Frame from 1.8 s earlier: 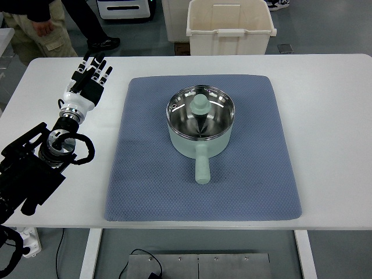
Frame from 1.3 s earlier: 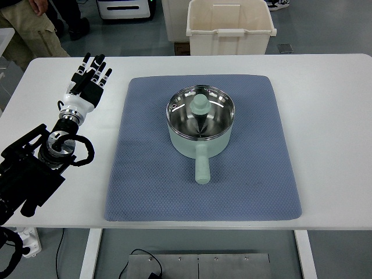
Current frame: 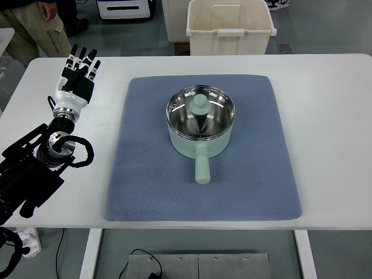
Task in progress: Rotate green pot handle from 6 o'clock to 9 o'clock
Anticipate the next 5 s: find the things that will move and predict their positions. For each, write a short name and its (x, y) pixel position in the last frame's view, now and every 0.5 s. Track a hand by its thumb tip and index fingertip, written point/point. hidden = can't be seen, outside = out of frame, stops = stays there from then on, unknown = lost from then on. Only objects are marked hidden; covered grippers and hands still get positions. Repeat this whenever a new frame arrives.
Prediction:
black and white robot hand: (86, 68)/(76, 46) (89, 70)/(79, 48) (91, 57)/(85, 31) outside outside outside (204, 75)/(236, 9) (227, 141)/(298, 63) (220, 179)/(297, 138) (216, 193)/(291, 169) (213, 201)/(284, 189)

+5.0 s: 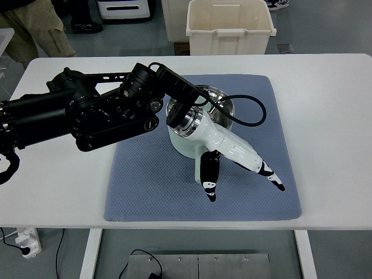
green pot with lid: (201, 126) (201, 126) (201, 126) (201, 126) (201, 126) (200, 126) (199, 126) (197, 126) (194, 125) (192, 124) (191, 123)
black and white robot hand: (213, 201)/(284, 189) (202, 201)/(269, 195) (194, 201)/(259, 200) (196, 201)/(266, 203) (176, 203)/(242, 204) (168, 200)/(232, 202) (157, 198)/(219, 200) (145, 192)/(206, 193) (131, 192)/(192, 191) (118, 188)/(178, 186) (107, 183)/(166, 178)

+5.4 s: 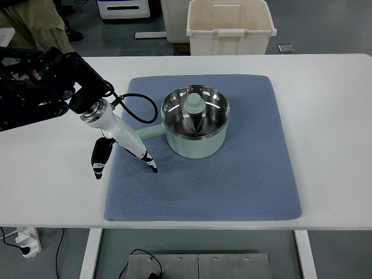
black and white robot hand: (98, 178)/(156, 171) (100, 175)/(156, 168) (101, 172)/(156, 164) (99, 167)/(153, 158) (103, 167)/(156, 156) (125, 187)/(184, 175) (187, 182)/(252, 151) (226, 102)/(270, 54) (194, 39)/(207, 3) (147, 22)/(139, 5) (122, 28)/(108, 27)

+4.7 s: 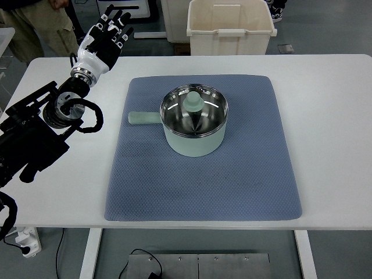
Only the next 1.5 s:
black and white robot hand: (127, 15)/(112, 6) (120, 37)/(107, 37) (119, 53)/(107, 51) (120, 50)/(107, 50)

